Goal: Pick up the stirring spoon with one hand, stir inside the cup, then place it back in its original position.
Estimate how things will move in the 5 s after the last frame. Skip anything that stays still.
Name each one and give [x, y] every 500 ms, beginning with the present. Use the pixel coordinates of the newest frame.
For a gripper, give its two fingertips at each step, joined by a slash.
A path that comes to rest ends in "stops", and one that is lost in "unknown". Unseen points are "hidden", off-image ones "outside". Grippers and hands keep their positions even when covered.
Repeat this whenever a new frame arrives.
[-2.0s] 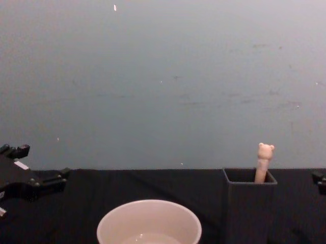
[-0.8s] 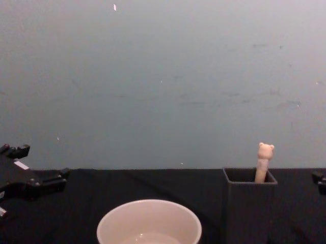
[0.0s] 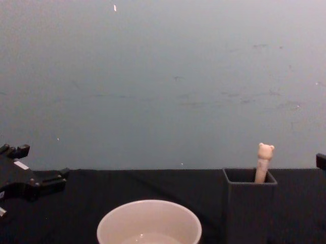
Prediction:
metal spoon with bear-shaped handle: [256, 195] [256, 195] [256, 195] [256, 195] [256, 195] [256, 195] [257, 195] [258, 195] [260, 189] [263, 160] [266, 132]
robot's right gripper: [322, 160]/outside [291, 160]/[322, 142] [261, 157]/[291, 145] [254, 157]/[283, 148] [252, 159]/[281, 151] [252, 159]/[281, 151] [256, 158]/[276, 152] [264, 156]/[271, 154] [264, 156]/[271, 154] [272, 137]/[279, 137] [283, 88]/[289, 90]

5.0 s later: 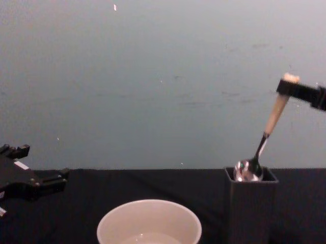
metal spoon with bear-shaped handle: [266, 132] [254, 101] [209, 123] [183, 152] [165, 178] [166, 183] [161, 183] [139, 188] [138, 201] [151, 204] [147, 206]
robot's right gripper: [283, 88]/[289, 90] [274, 55]/[280, 57] [223, 73]/[230, 74] [183, 109]/[190, 107] [168, 131]/[175, 129] [169, 135]/[176, 132] [167, 133]/[174, 130] [137, 141]/[144, 137] [138, 154]/[146, 151] [158, 156]/[166, 152] [146, 162]/[153, 158]

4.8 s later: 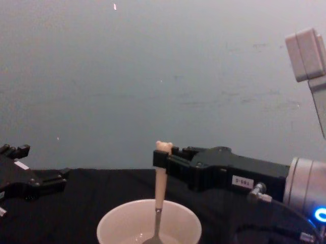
metal spoon with bear-shaped handle: [158, 205] [130, 209] [148, 193] [168, 204] [168, 200] [168, 195] [165, 198] [150, 204] [144, 195] [160, 195] [164, 187]
robot's right gripper: [159, 157]/[166, 154] [128, 162]/[136, 158] [145, 148]/[153, 145] [165, 157]/[172, 153] [133, 166]/[141, 161] [147, 145]/[154, 141] [172, 151]/[179, 147] [142, 159]/[150, 155] [139, 148]/[147, 145] [163, 150]/[170, 147] [162, 140]/[169, 138]

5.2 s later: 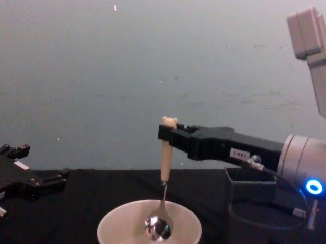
metal spoon with bear-shaped handle: [164, 180] [183, 139] [218, 105] [252, 105] [255, 132] [254, 163] [255, 183] [257, 190] [258, 191] [259, 193] [259, 194]
robot's right gripper: [164, 132]/[172, 130] [188, 91]/[195, 91] [228, 56]/[236, 57] [264, 56]/[271, 57] [264, 83]/[272, 83] [261, 118]/[268, 117] [263, 140]/[271, 140] [264, 147]/[271, 147] [264, 149]/[271, 148] [260, 148]/[273, 148] [252, 148]/[280, 147]

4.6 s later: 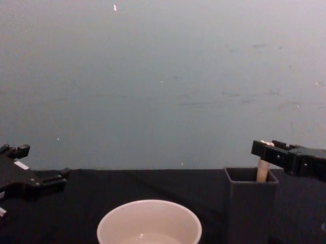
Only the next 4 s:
robot's right gripper: [258, 148]/[274, 147] [250, 148]/[281, 147] [253, 113]/[292, 110] [290, 123]/outside [293, 175]/outside stops

